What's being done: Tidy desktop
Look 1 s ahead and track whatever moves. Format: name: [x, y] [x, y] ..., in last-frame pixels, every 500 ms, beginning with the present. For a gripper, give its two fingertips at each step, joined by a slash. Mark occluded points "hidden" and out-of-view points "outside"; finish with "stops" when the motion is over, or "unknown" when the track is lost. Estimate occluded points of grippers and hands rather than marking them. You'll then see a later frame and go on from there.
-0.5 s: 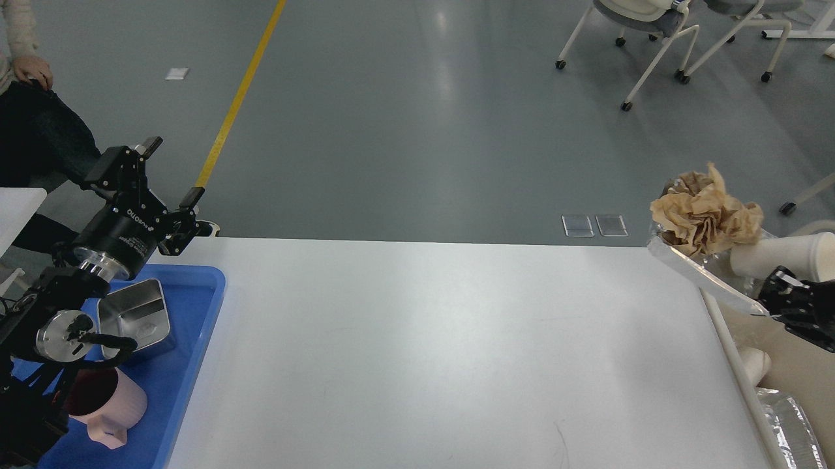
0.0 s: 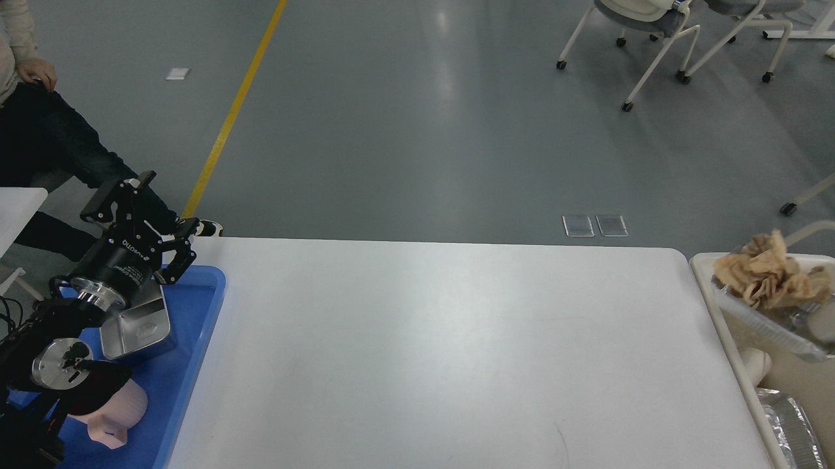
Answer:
crumpled brown paper: [770, 275] [775, 322] [765, 362]
robot's left gripper: [156, 173]/[195, 216] [148, 182]/[187, 225] [107, 182]/[149, 224]
robot's right gripper: outside outside [684, 137]/[661, 188]

